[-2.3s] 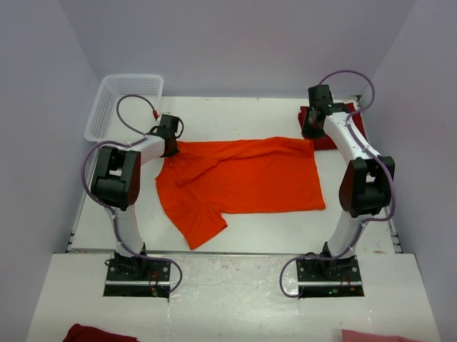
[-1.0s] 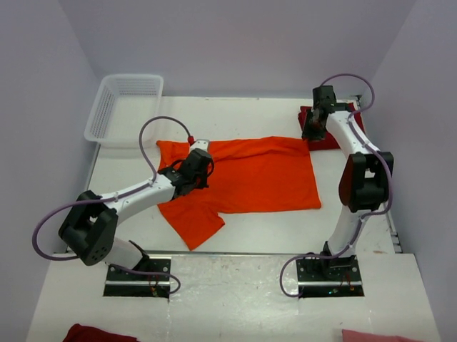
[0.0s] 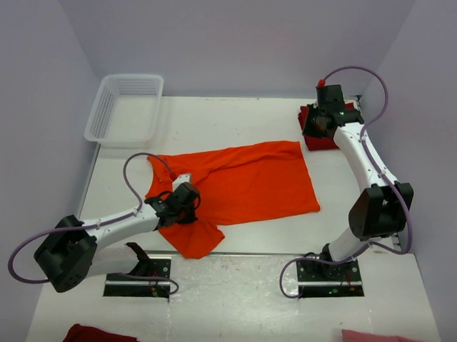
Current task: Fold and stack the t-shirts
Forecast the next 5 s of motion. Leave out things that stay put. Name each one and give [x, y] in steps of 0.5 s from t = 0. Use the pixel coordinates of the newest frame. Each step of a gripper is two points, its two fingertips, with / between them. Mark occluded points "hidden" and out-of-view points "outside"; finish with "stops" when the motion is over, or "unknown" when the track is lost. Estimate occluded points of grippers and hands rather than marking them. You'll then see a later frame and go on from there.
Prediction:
robot's left gripper: [193, 216]/[193, 216] [184, 212]/[184, 212] [192, 188]/[196, 188] [192, 179]/[198, 179] [192, 179]/[192, 179] [195, 163]/[195, 163] [174, 141]/[187, 139] [184, 161]/[190, 161] [187, 181]/[196, 181] [190, 183]/[194, 183] [193, 174]/[193, 174]
robot's right gripper: [306, 133]/[306, 133] [295, 147]/[302, 148] [292, 148]/[299, 150] [290, 145]/[298, 146] [290, 142]/[297, 144] [287, 143]/[295, 144] [275, 146]/[283, 146] [266, 148]/[273, 148] stops

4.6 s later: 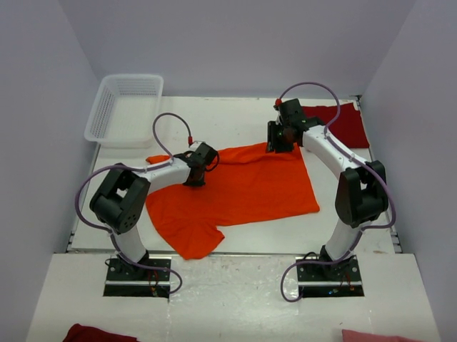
robot's left gripper: [190, 182]/[194, 182] [192, 173]/[192, 173] [174, 154]/[174, 154] [173, 155]/[173, 155] [179, 139]/[179, 139] [181, 140]/[181, 140] [182, 138]/[182, 138] [184, 137]/[184, 137] [183, 137]/[183, 137] [182, 142]/[182, 142] [177, 160]/[177, 160]
robot's right gripper: [267, 151]/[275, 151] [264, 152]/[272, 152] [244, 151]/[251, 150] [206, 150]/[213, 152] [196, 158]/[202, 161] [198, 161]/[203, 166] [193, 156]/[197, 163] [192, 154]/[195, 161] [191, 153]/[192, 156] [192, 156]/[192, 156] [201, 161]/[201, 161]

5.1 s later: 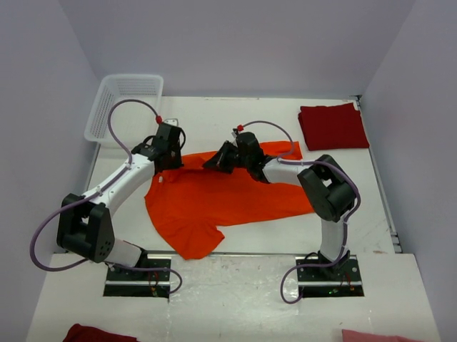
robot's left gripper: [176, 164]/[176, 164] [180, 174]/[180, 174] [186, 185]/[186, 185] [179, 190]/[192, 188] [175, 170]/[189, 167] [162, 169]/[175, 165] [161, 170]/[172, 166] [161, 167]/[171, 162] [167, 162]/[177, 158] [172, 161]/[173, 161] [164, 160]/[164, 160]
robot's right gripper: [204, 166]/[204, 166] [211, 183]/[211, 183] [214, 186]/[214, 186] [215, 188]/[215, 188] [228, 199]/[228, 199] [228, 199]/[228, 199] [228, 199]/[228, 199] stops

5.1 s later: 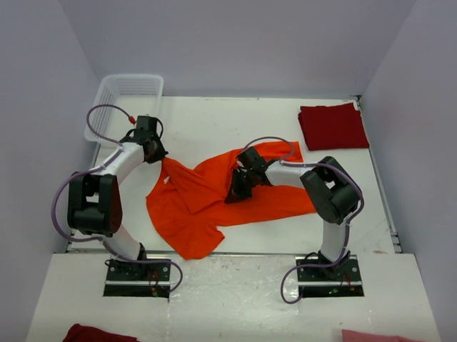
robot's left gripper: [162, 158]/[162, 158] [150, 160]/[150, 160] [143, 160]/[143, 160] [141, 163]/[141, 163] [136, 176]/[149, 169] [136, 160]/[150, 152] [147, 167]/[160, 162] [151, 171]/[163, 167] [152, 173]/[164, 168] [148, 173]/[160, 169] [139, 174]/[153, 168]
robot's right gripper: [226, 202]/[226, 202] [222, 197]/[222, 197] [219, 194]/[219, 194] [214, 193]/[214, 193] [214, 199]/[218, 199] [228, 188]/[236, 188] [282, 141]/[290, 144] [288, 148]/[295, 150] [290, 144]/[296, 146] [289, 141]/[289, 141] [291, 139]/[291, 139]

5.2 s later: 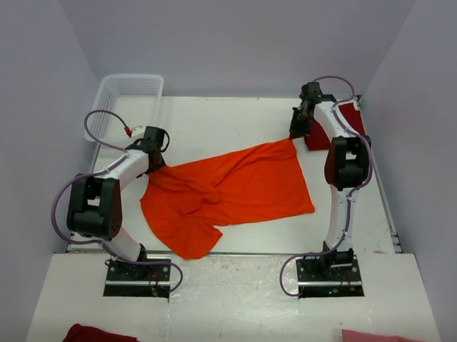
orange t-shirt: [224, 193] [224, 193] [225, 189] [226, 184] [228, 178] stops
robot's left gripper: [139, 173]/[153, 166] [152, 169]/[158, 167] [152, 166]/[152, 166] [149, 160]/[149, 160] [153, 149]/[154, 148] [148, 138]/[164, 131] [162, 151]/[167, 149] [181, 186]/[189, 184] [185, 187]/[193, 185] [185, 192]/[193, 189] [190, 186]/[194, 185]
robot's right gripper: [290, 139]/[290, 139] [290, 139]/[290, 139] [294, 138]/[294, 138] [308, 135]/[308, 135] [306, 126]/[307, 127] [303, 126]/[312, 129] [278, 136]/[289, 137] [279, 155]/[290, 156] [279, 156]/[289, 158] [278, 155]/[289, 157] [274, 157]/[285, 158]

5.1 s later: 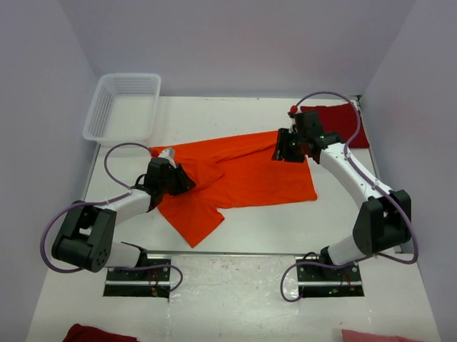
robot's left gripper: [190, 185]/[195, 184] [194, 178]/[194, 178] [194, 172]/[203, 169] [190, 172]/[200, 169] [180, 183]/[191, 180] [186, 186]/[191, 184] [190, 187]/[196, 185] [195, 186]/[195, 186] [196, 185]/[196, 185] [188, 196]/[198, 193] [183, 186]/[193, 183]
robot's right gripper: [273, 158]/[284, 159] [265, 164]/[276, 164] [264, 165]/[274, 166] [263, 166]/[273, 166] [262, 168]/[272, 168] [261, 168]/[271, 168] [261, 168]/[272, 168] [261, 169]/[272, 169] [261, 170]/[272, 170] [259, 171]/[269, 171] [233, 164]/[241, 164]

